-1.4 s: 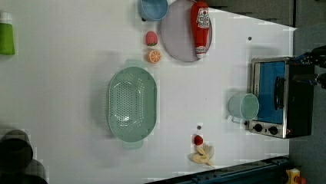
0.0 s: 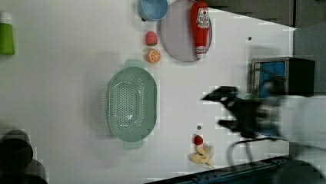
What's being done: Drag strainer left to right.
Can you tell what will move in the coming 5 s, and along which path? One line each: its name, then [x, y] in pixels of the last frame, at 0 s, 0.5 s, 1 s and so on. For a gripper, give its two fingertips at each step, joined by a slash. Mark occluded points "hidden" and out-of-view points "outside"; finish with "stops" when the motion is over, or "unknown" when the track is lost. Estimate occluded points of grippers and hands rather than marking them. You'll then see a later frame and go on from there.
green oval strainer: [132, 104] [132, 104] [132, 104] [132, 104] [136, 103] [142, 101] [159, 99] [179, 100] [197, 103] [211, 99] [220, 99]
black robot gripper: [201, 100]/[218, 122] [178, 97]/[190, 120] [154, 94]/[163, 118] [131, 92]/[136, 116] [137, 88]/[140, 111] [144, 87]/[146, 110] [161, 87]/[163, 109] [180, 89]/[181, 111] [196, 91]/[197, 112] [212, 85]/[213, 105] [220, 88]/[222, 108]

